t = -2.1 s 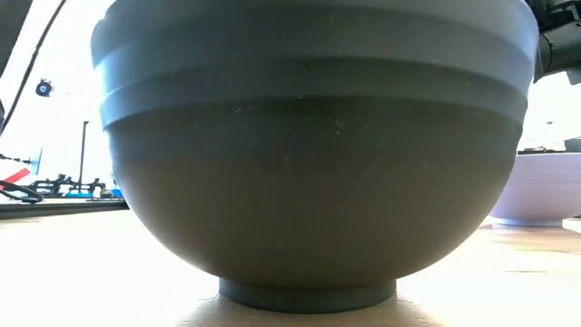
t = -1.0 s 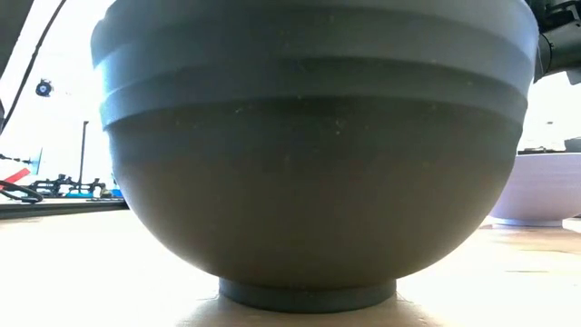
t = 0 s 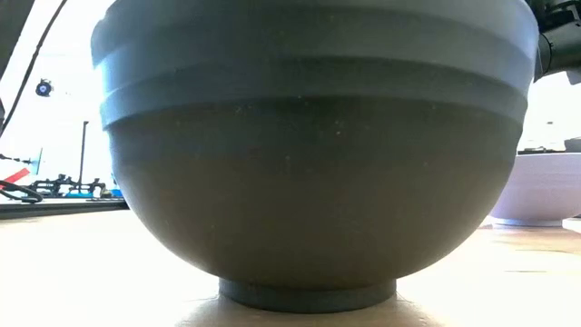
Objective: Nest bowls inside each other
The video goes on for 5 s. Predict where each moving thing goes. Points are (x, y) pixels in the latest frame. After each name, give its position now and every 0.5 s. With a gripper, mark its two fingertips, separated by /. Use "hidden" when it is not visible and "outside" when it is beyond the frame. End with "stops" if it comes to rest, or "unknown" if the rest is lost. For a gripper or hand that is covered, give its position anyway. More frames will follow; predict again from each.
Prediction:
left gripper: outside outside outside outside outside outside outside (188, 74)/(202, 68) (148, 64)/(161, 55) (145, 45)/(159, 36) outside

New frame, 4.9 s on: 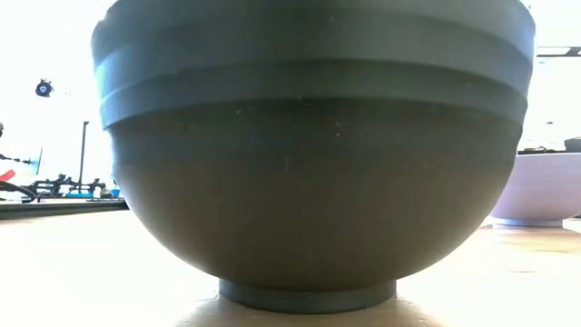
lavender bowl: (539, 188) (539, 188) (539, 188) (539, 188) (539, 188) (539, 183) (532, 178) (524, 173) (516, 168) hidden hidden
right gripper: outside outside (486, 77)/(504, 73) (529, 106)/(544, 108) (544, 161)/(555, 162) (545, 173)/(553, 173) (538, 169)/(545, 169) (529, 166)/(536, 166) (519, 162)/(527, 162) outside outside

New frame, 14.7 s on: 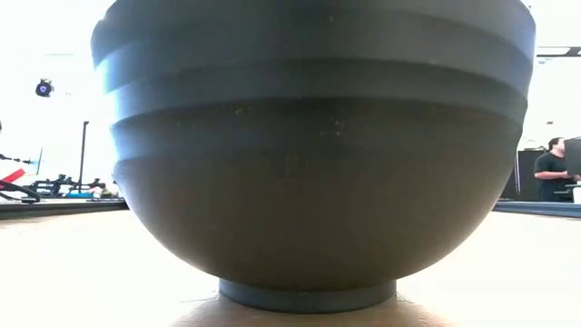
left gripper: outside outside outside outside outside outside outside outside (104, 73)/(154, 23) (113, 108)/(164, 54) (126, 168)/(179, 107)

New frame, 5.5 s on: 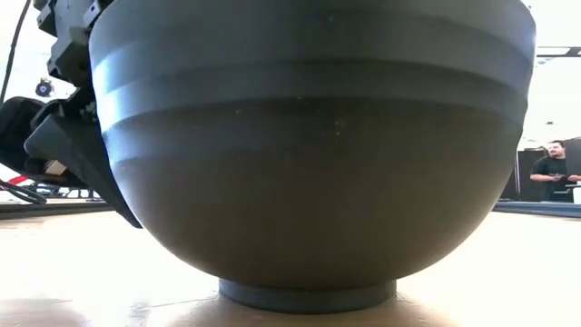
black ribbed bowl: (313, 141) (205, 73) (165, 9) (254, 0) (298, 9) (295, 23) (292, 38) (293, 50) (297, 62) (296, 87) (296, 87)
left gripper: (140, 227)/(195, 159) (65, 165)/(89, 132) (111, 47)/(123, 27) (249, 24)/(254, 9) (271, 44)/(281, 27) (272, 51)/(284, 37) (274, 59)/(286, 46) (277, 67)/(289, 56) (280, 76)/(293, 65) (272, 77)/(304, 65) (276, 56)/(289, 14)
right gripper: outside outside outside outside outside outside outside outside outside (413, 0)/(418, 0) (364, 7)/(369, 5)

